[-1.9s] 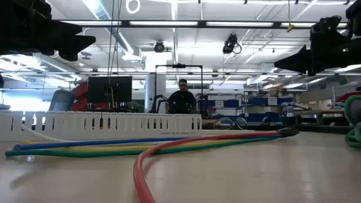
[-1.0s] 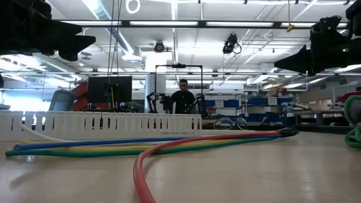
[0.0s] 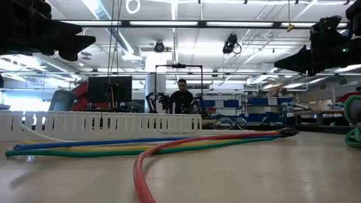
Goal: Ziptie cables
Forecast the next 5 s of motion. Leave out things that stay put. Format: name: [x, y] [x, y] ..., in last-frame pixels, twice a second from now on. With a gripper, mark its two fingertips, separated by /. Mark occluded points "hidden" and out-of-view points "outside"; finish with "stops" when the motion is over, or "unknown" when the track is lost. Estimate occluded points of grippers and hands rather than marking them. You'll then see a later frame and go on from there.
robot's left gripper: [95, 39]/[81, 29] [95, 39]/[81, 29] [95, 31]/[80, 19] [99, 30]/[98, 23] [142, 24]/[143, 23] [201, 60]/[206, 60] [234, 101]/[240, 102] [235, 116]/[241, 114] [239, 125]/[246, 125] [239, 133]/[247, 133] [239, 139]/[247, 140]

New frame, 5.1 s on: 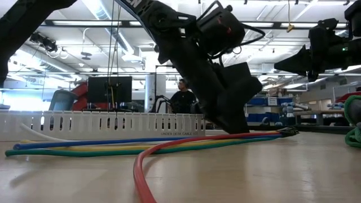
black zip tie: hidden [255, 134] [255, 134] [255, 134] [255, 134] [255, 134] [255, 134] [255, 134] [255, 134] [261, 134] [272, 135]
robot's left gripper: [238, 143]/[245, 145] [232, 132]/[232, 132] [223, 100]/[223, 100] [215, 94]/[215, 94] [196, 108]/[196, 108] [176, 89]/[177, 89] [164, 98]/[164, 99] [150, 98]/[151, 98] [148, 94]/[148, 93] [148, 93]/[148, 93] [152, 86]/[152, 85]
robot's right gripper: [275, 66]/[275, 66] [275, 66]/[275, 66] [275, 66]/[275, 66] [275, 64]/[275, 64] [270, 77]/[270, 77] [245, 91]/[245, 91] [222, 118]/[221, 118] [225, 120]/[223, 120] [222, 131]/[220, 130] [223, 134]/[222, 134] [218, 98]/[218, 98]

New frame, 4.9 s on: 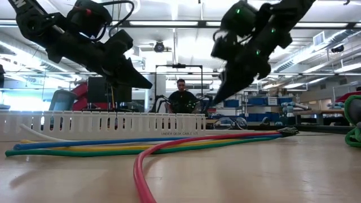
robot's right gripper: [214, 101]/[214, 101] [229, 127]/[228, 127] [230, 132]/[228, 132] [229, 142]/[229, 142] [216, 102]/[216, 102] [221, 115]/[221, 115] [222, 143]/[220, 142] [213, 109]/[213, 109] [228, 115]/[227, 115] [227, 144]/[227, 143] [203, 102]/[203, 102]

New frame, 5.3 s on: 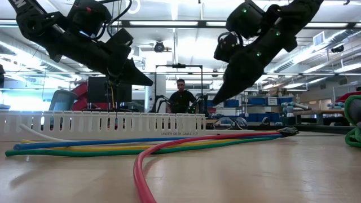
white slotted cable raceway: [102, 126] [102, 126] [102, 126] [100, 126] [98, 126] [95, 125] stops
robot's left gripper: [152, 84]/[153, 83] [188, 85]/[190, 84] [231, 118]/[232, 118] [213, 123]/[213, 123] [173, 140]/[173, 140] [182, 134]/[182, 134] [217, 120]/[217, 120] [213, 143]/[213, 143] [229, 123]/[229, 123] [221, 142]/[221, 142] [196, 130]/[196, 130]
robot's right gripper: [213, 101]/[213, 101] [243, 100]/[243, 100] [255, 102]/[255, 102] [255, 103]/[255, 103] [255, 103]/[255, 103] [250, 100]/[250, 100] [247, 98]/[247, 98] [244, 95]/[244, 95] [255, 106]/[255, 106] [260, 115]/[260, 115] [271, 123]/[271, 123]

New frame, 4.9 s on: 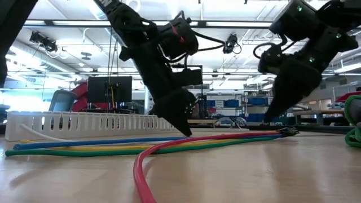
black zip tie: [277, 135] [277, 135] [239, 135] [222, 135] [218, 136] [213, 136] stops
robot's left gripper: [189, 135]/[189, 135] [202, 130]/[202, 130] [198, 134]/[198, 134] [184, 104]/[184, 104] [153, 94]/[153, 94] [126, 105]/[126, 105] [119, 95]/[119, 95] [119, 95]/[119, 95] [127, 81]/[127, 81] stops
robot's right gripper: [265, 119]/[265, 119] [290, 132]/[290, 132] [263, 135]/[263, 135] [212, 107]/[212, 107] [185, 86]/[185, 86] [155, 121]/[157, 121] [144, 133]/[146, 132] [147, 139]/[147, 139] [147, 94]/[147, 94] [152, 120]/[153, 120] [148, 123]/[149, 123]

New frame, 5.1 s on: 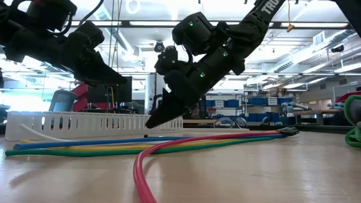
black zip tie: [213, 136] [215, 136] [223, 137] [227, 138] [227, 138] [227, 138] [221, 136] [214, 134] [212, 134] [212, 134] [215, 134]
robot's left gripper: [127, 81]/[127, 81] [127, 81]/[127, 81] [127, 81]/[127, 80] [129, 76]/[129, 76] [129, 76]/[129, 76] [129, 76]/[129, 76] [129, 75]/[129, 75] [136, 71]/[136, 71] [138, 75]/[138, 74] [137, 83]/[137, 83] [137, 85]/[137, 85]
robot's right gripper: [148, 123]/[149, 123] [167, 140]/[168, 139] [170, 135]/[170, 135] [176, 106]/[176, 106] [166, 127]/[167, 126] [159, 148]/[159, 148] [159, 108]/[159, 108] [192, 72]/[192, 72] [164, 119]/[165, 119] [153, 132]/[156, 131] [156, 127]/[156, 127]

